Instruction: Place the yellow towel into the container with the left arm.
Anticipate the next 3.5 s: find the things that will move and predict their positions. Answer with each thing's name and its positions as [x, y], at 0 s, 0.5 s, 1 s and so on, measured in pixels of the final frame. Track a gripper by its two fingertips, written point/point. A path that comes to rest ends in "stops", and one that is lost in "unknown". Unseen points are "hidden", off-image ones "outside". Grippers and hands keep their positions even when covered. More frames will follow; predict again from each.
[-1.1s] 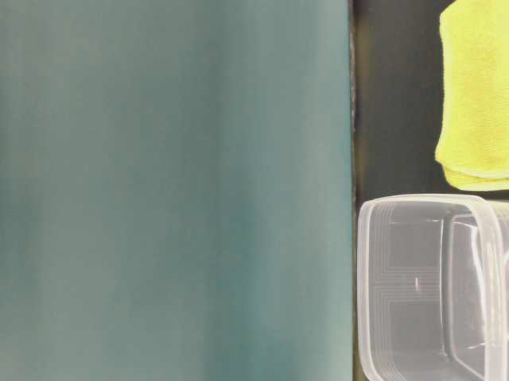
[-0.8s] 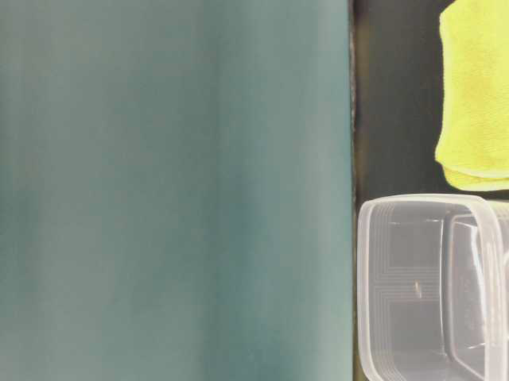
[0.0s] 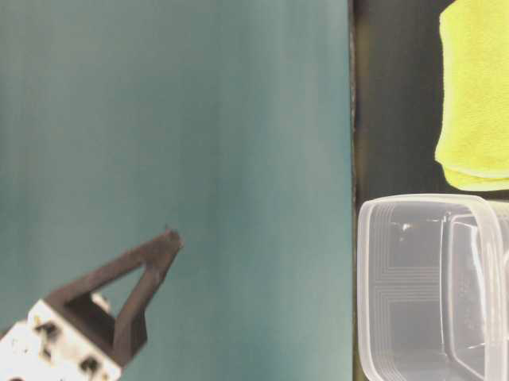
yellow towel: [476, 95] [476, 95] [476, 95] [478, 87] [410, 102] [293, 136] [336, 288] [366, 297]
black robot gripper: [180, 240]/[170, 231] [253, 131]/[250, 124] [456, 67]/[453, 61] [507, 62]/[506, 55] [411, 83]/[408, 76] [244, 140]/[242, 134] [295, 311]/[291, 304] [323, 321]/[319, 315]

